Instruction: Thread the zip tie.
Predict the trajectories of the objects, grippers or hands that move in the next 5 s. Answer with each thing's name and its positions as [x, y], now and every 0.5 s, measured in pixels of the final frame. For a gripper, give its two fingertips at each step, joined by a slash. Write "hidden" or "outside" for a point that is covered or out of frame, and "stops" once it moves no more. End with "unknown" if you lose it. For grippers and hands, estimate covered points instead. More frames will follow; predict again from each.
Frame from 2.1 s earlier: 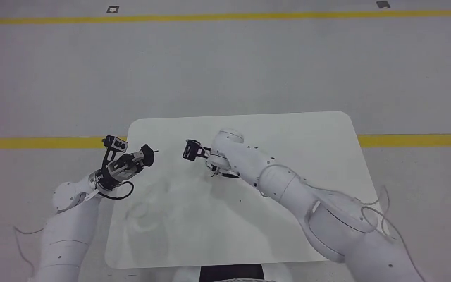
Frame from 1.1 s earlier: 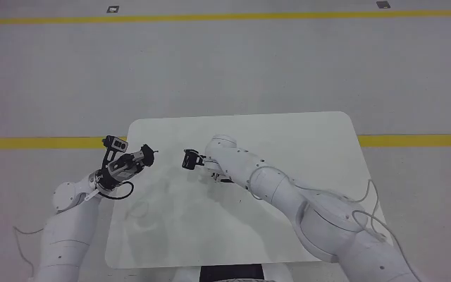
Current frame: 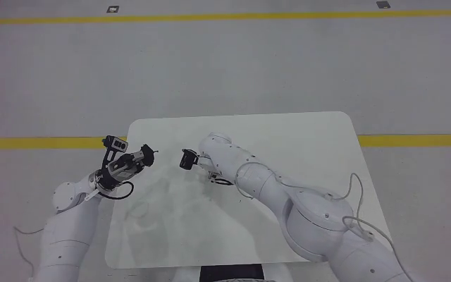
robot's right gripper: [216, 171]/[217, 170] [214, 174]/[217, 168] [215, 172]/[216, 170] [215, 173]/[217, 169] [216, 172]/[216, 172] [216, 170]/[216, 170] [216, 175]/[219, 168] [217, 174]/[218, 171] [216, 169]/[217, 169] [218, 163]/[218, 162] [216, 178]/[219, 150]

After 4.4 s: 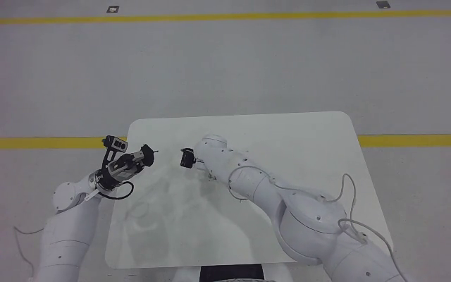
robot's right gripper: [218, 163]/[218, 163] [216, 175]/[219, 153] [215, 181]/[219, 146] [212, 176]/[215, 141] [212, 176]/[214, 140] [210, 173]/[211, 136] [217, 182]/[216, 143] [213, 182]/[216, 144] [211, 174]/[217, 156] [206, 180]/[220, 150] [202, 181]/[224, 152]

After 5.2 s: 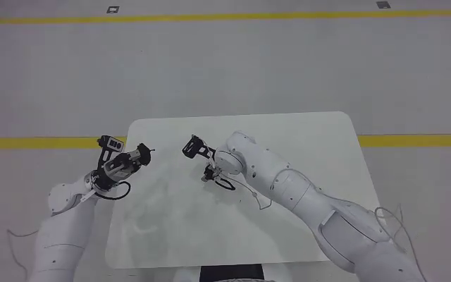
robot's right gripper: [201, 182]/[223, 153] [202, 180]/[217, 160] [207, 176]/[215, 166] [208, 178]/[215, 169] [210, 175]/[214, 170] [211, 176]/[214, 173] [211, 173]/[212, 171] [211, 177]/[214, 173] [213, 175]/[213, 175] [212, 171]/[212, 171] [213, 168]/[213, 168]

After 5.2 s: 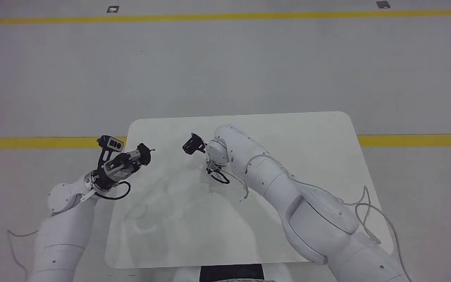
black zip tie: hidden hidden hidden [205, 166] [205, 154] [204, 154] [199, 144] [194, 134] [189, 125] [185, 117] [182, 115]
black zip tie: [144, 153] [144, 153] [144, 153] [144, 153] [144, 153] [144, 153] [144, 153] [144, 153] [148, 148] [156, 139] [160, 136]
robot's left gripper: [149, 149]/[149, 149] [149, 149]/[149, 149] [149, 149]/[149, 149] [149, 149]/[149, 149] [149, 149]/[149, 149] [149, 149]/[149, 149] [149, 149]/[149, 149] [149, 149]/[149, 149] [154, 147]/[154, 147] [159, 134]/[159, 134] [166, 130]/[166, 130]
robot's right gripper: [212, 168]/[212, 168] [213, 168]/[213, 167] [211, 169]/[211, 168] [206, 167]/[206, 167] [204, 154]/[204, 154] [202, 155]/[203, 155] [198, 136]/[199, 136] [190, 132]/[190, 132] [188, 130]/[189, 130] [184, 118]/[185, 118] [181, 116]/[181, 116]

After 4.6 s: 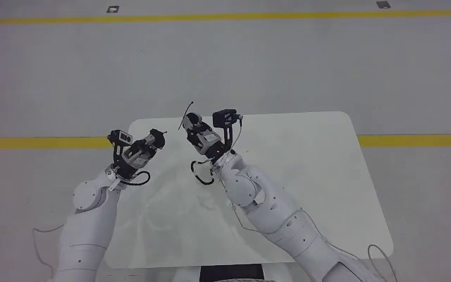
black zip tie: [185, 115] [182, 115] [176, 116] [173, 116] [174, 116] [174, 116] [174, 117] [174, 117] [174, 117] stops
robot's right gripper: [183, 117]/[183, 117] [180, 116]/[181, 116] [174, 119]/[174, 119] [172, 117]/[172, 117] [173, 117]/[173, 117] [173, 119]/[173, 118] [173, 119]/[173, 118] [172, 119]/[173, 119] [172, 118]/[173, 118] [172, 117]/[173, 116] [174, 114]/[175, 114]

